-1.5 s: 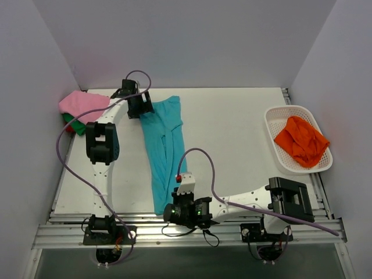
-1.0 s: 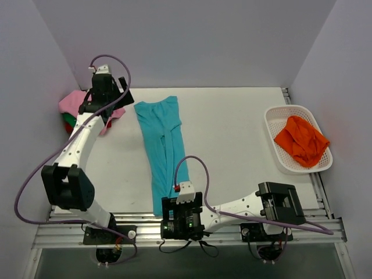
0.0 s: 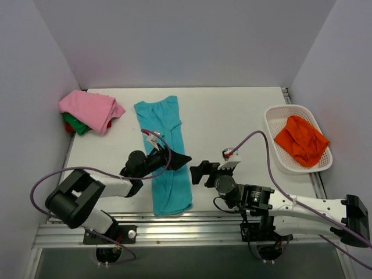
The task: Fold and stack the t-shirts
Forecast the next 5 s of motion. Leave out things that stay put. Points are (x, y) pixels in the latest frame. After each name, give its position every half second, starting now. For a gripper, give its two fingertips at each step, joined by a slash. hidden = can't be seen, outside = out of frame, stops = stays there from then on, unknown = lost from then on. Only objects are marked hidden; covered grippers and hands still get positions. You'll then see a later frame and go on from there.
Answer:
teal t-shirt: (164, 152) (164, 152) (164, 152) (164, 152) (164, 154) (164, 155) (164, 155) (164, 155) (163, 152) (161, 145) (160, 139)
robot's left gripper: (183, 156)/(191, 158) (154, 179)/(173, 176) (144, 194)/(163, 190) (143, 216)/(162, 211) (145, 217)/(162, 213) (149, 216)/(162, 213) (153, 214)/(162, 212) (157, 212)/(159, 212) (156, 197)/(156, 197) (154, 184)/(154, 184) (152, 169)/(153, 169)
robot's right gripper: (189, 168)/(208, 167) (194, 182)/(213, 183) (193, 179)/(211, 182) (182, 176)/(197, 178) (181, 186)/(195, 188) (191, 196)/(206, 197) (181, 207)/(188, 206) (186, 212)/(186, 212) (184, 204)/(184, 204) (183, 183)/(183, 183) (178, 163)/(178, 163)

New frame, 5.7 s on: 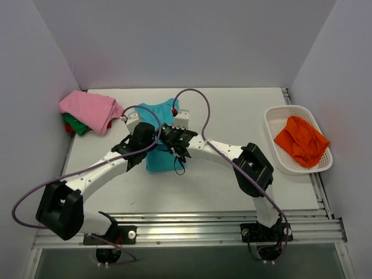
teal t-shirt: (161, 136) (161, 136) (161, 136) (161, 136) (161, 136) (161, 137) (166, 146) (164, 143) (163, 138) (159, 134) (159, 134)
robot's left gripper: (149, 142)/(152, 140) (136, 117)/(152, 107) (136, 164)/(153, 156) (139, 177)/(154, 166) (144, 172)/(155, 163) (149, 168)/(152, 166) (155, 168)/(155, 167) (147, 165)/(148, 164) (146, 144)/(146, 143) (130, 112)/(144, 101) (127, 106)/(139, 95)
robot's right gripper: (176, 138)/(176, 138) (179, 109)/(197, 113) (188, 149)/(206, 154) (173, 161)/(190, 164) (173, 158)/(184, 161) (177, 161)/(178, 161) (182, 172)/(182, 172) (181, 162)/(181, 162) (180, 142)/(180, 142) (177, 105)/(194, 112) (193, 97)/(210, 106)

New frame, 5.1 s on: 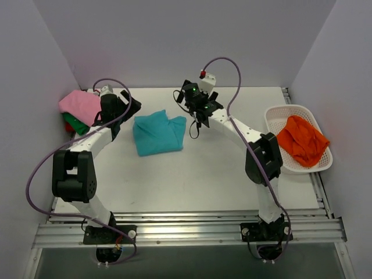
teal t-shirt: (159, 134) (158, 135) (157, 136) (156, 137) (159, 135) (164, 134) (166, 137) stops
robot's left gripper: (128, 114)/(140, 103) (129, 125)/(141, 115) (127, 122)/(139, 113) (126, 123)/(138, 113) (126, 122)/(138, 113) (126, 122)/(139, 113) (127, 122)/(140, 113) (132, 123)/(145, 114) (138, 126)/(151, 117) (150, 152)/(159, 141) (161, 160)/(167, 146)
robot's right gripper: (182, 95)/(199, 103) (160, 112)/(176, 114) (153, 111)/(169, 113) (155, 115)/(155, 115) (156, 116)/(156, 116) (169, 110)/(169, 110) (178, 123)/(195, 128) (176, 119)/(193, 124) (182, 110)/(197, 116) (194, 109)/(211, 115) (220, 106)/(237, 118)

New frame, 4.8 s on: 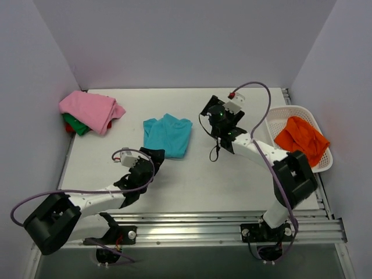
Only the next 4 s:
teal t-shirt: (166, 137) (167, 134) (167, 111) (155, 95) (128, 95) (106, 100) (91, 107) (84, 111) (82, 113)
robot's left gripper: (155, 162)/(163, 150) (171, 153)/(174, 138) (172, 125)/(172, 125) (147, 92)/(147, 92) (124, 76)/(124, 76) (90, 105)/(90, 105) (66, 100)/(66, 100) (59, 117)/(73, 104) (38, 93)/(54, 76)
robot's right gripper: (209, 105)/(225, 114) (229, 109)/(245, 122) (235, 113)/(252, 126) (241, 113)/(256, 127) (242, 114)/(257, 127) (236, 113)/(251, 125) (233, 115)/(248, 126) (233, 115)/(247, 126) (229, 116)/(244, 126)

